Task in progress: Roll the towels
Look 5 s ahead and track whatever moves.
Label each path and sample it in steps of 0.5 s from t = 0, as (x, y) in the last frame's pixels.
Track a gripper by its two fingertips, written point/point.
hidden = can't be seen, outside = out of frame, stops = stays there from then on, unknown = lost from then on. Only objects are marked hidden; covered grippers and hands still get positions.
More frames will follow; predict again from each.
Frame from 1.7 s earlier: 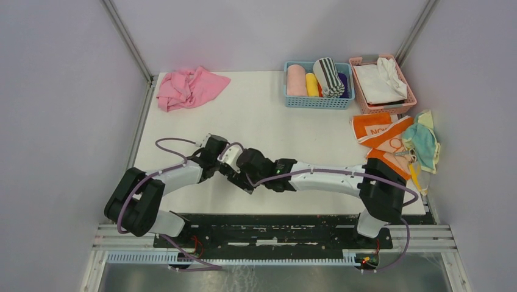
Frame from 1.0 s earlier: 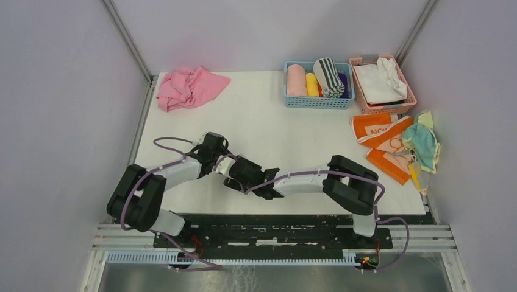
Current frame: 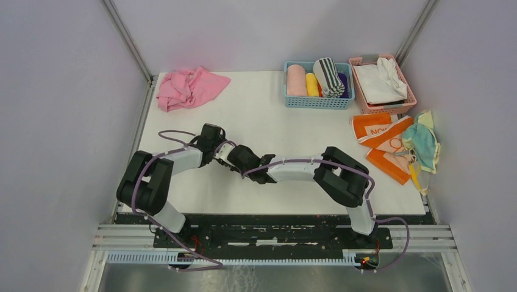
robot's left gripper: (238, 159)/(242, 155) (231, 143)/(240, 134) (194, 119)/(209, 109) (180, 121)/(199, 113) (178, 123)/(199, 114) (178, 123)/(199, 114) (178, 124)/(199, 116) (178, 124)/(199, 116) (178, 125)/(199, 117) (185, 124)/(205, 117) (188, 124)/(208, 117)
robot's right gripper: (248, 166)/(250, 162) (269, 158)/(269, 158) (319, 109)/(319, 109) (368, 71)/(368, 71) (348, 84)/(348, 84) (345, 87)/(345, 87) (343, 89)/(347, 89) (342, 90)/(352, 89) (349, 87)/(367, 87) (360, 119)/(379, 121) (357, 135)/(370, 139)

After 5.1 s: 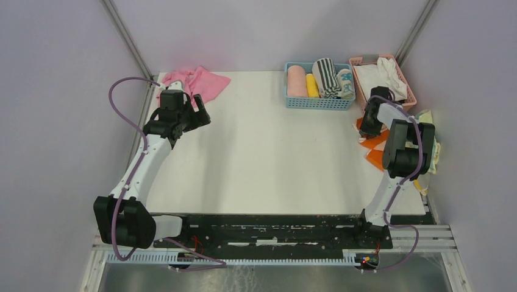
orange Doraemon towel: (386, 146) (388, 133) (377, 99) (342, 115) (305, 132) (269, 148) (255, 143) (246, 145) (246, 147) (248, 149) (263, 149)
teal and yellow towel: (422, 147) (418, 147) (410, 148) stops
robot's left gripper: (188, 124)/(208, 117) (188, 124)/(208, 117) (189, 124)/(209, 117) (198, 126)/(217, 120) (212, 157)/(229, 150) (221, 150)/(231, 146) (210, 118)/(212, 117) (206, 124)/(208, 123) (206, 124)/(208, 124) (200, 124)/(204, 123) (193, 102)/(212, 96)
robot's right gripper: (364, 137)/(366, 138) (400, 88)/(400, 88) (381, 45)/(381, 45) (269, 97)/(274, 95) (294, 143)/(305, 139) (296, 143)/(309, 138) (313, 142)/(326, 142) (294, 153)/(303, 148) (297, 159)/(302, 155) (298, 147)/(298, 147) (312, 69)/(312, 69)

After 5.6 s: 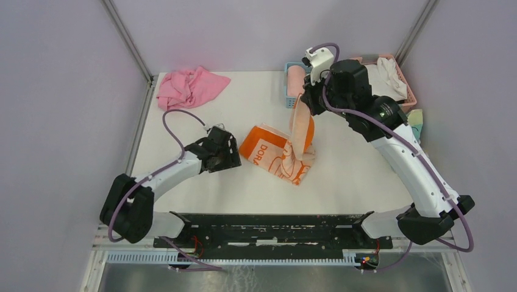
orange Doraemon towel: (286, 148) (274, 136) (259, 121) (260, 132) (262, 144) (261, 143) (260, 141) (231, 128) (216, 127) (220, 132) (219, 133)
robot's left gripper: (222, 167)/(239, 163) (244, 150)/(244, 150) (168, 98)/(180, 88) (182, 137)/(198, 128) (193, 118)/(207, 113) (198, 127)/(207, 125) (197, 113)/(197, 113) (164, 38)/(164, 38) (174, 93)/(174, 93) (160, 98)/(160, 98) (158, 99)/(158, 99)
robot's right gripper: (302, 96)/(302, 96) (314, 100)/(314, 100) (343, 100)/(343, 100) (325, 118)/(325, 118) (319, 138)/(319, 138) (317, 138)/(317, 138) (321, 137)/(321, 137) (331, 123)/(338, 122) (294, 135)/(306, 131) (280, 138)/(287, 127) (280, 136)/(280, 128)

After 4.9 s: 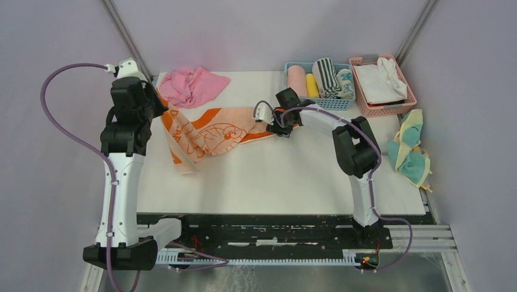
orange Doraemon towel: (218, 133) (223, 131) (233, 120) (244, 115) (250, 141) (258, 150) (264, 149) (265, 141) (256, 147) (245, 156) (245, 156)
robot's left gripper: (158, 99)/(158, 99) (155, 96)/(155, 96) (158, 67)/(158, 67) (163, 65)/(163, 65) (176, 114)/(176, 114) (175, 123)/(175, 123) (167, 123)/(167, 123) (158, 124)/(158, 124) stops
robot's right gripper: (279, 135)/(280, 126) (296, 138)/(296, 138) (332, 103)/(332, 103) (347, 85)/(347, 85) (313, 148)/(313, 148) (307, 155)/(312, 150) (317, 142)/(327, 141) (335, 125)/(335, 125) (318, 153)/(327, 151) (318, 142)/(326, 140) (314, 148)/(320, 147)

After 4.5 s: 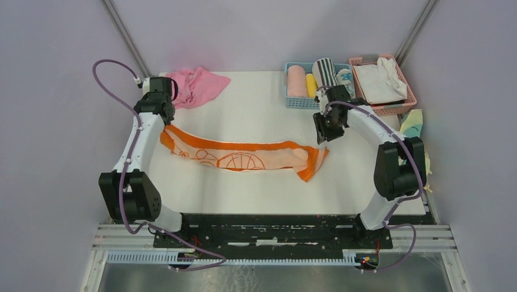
orange Doraemon towel: (245, 156) (245, 156) (245, 156) (247, 154) (252, 146) (256, 129) (261, 151) (271, 150) (272, 139) (272, 140) (272, 145)
robot's left gripper: (156, 123)/(156, 123) (157, 123)/(157, 123) (157, 123)/(157, 123) (158, 123)/(158, 123) (160, 116)/(160, 116) (137, 93)/(137, 93) (145, 100)/(145, 100) (188, 117)/(188, 117) (191, 103)/(191, 103) (186, 109)/(186, 109) (183, 112)/(183, 112)
robot's right gripper: (318, 142)/(326, 140) (314, 148)/(320, 147) (313, 150)/(317, 150) (321, 140)/(321, 140) (343, 111)/(343, 111) (386, 97)/(386, 97) (383, 105)/(383, 105) (361, 114)/(361, 114) (360, 103)/(360, 103) (361, 107)/(361, 107) (366, 117)/(366, 117)

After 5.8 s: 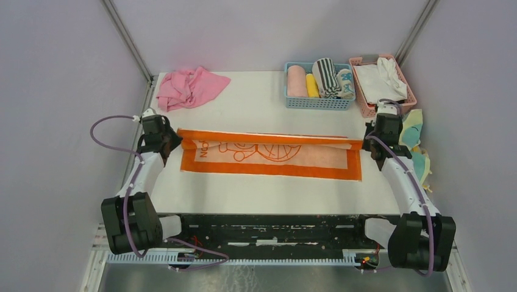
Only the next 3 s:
robot's left gripper: (178, 138)/(178, 138) (180, 161)/(182, 159) (167, 161)/(175, 146) (180, 160)/(189, 146) (186, 142)/(190, 137) (184, 122)/(184, 122) (180, 127)/(186, 122)
robot's right gripper: (369, 141)/(369, 141) (366, 156)/(369, 157) (362, 150)/(376, 155) (335, 147)/(346, 151) (329, 142)/(339, 146) (329, 137)/(340, 142) (330, 136)/(341, 141)

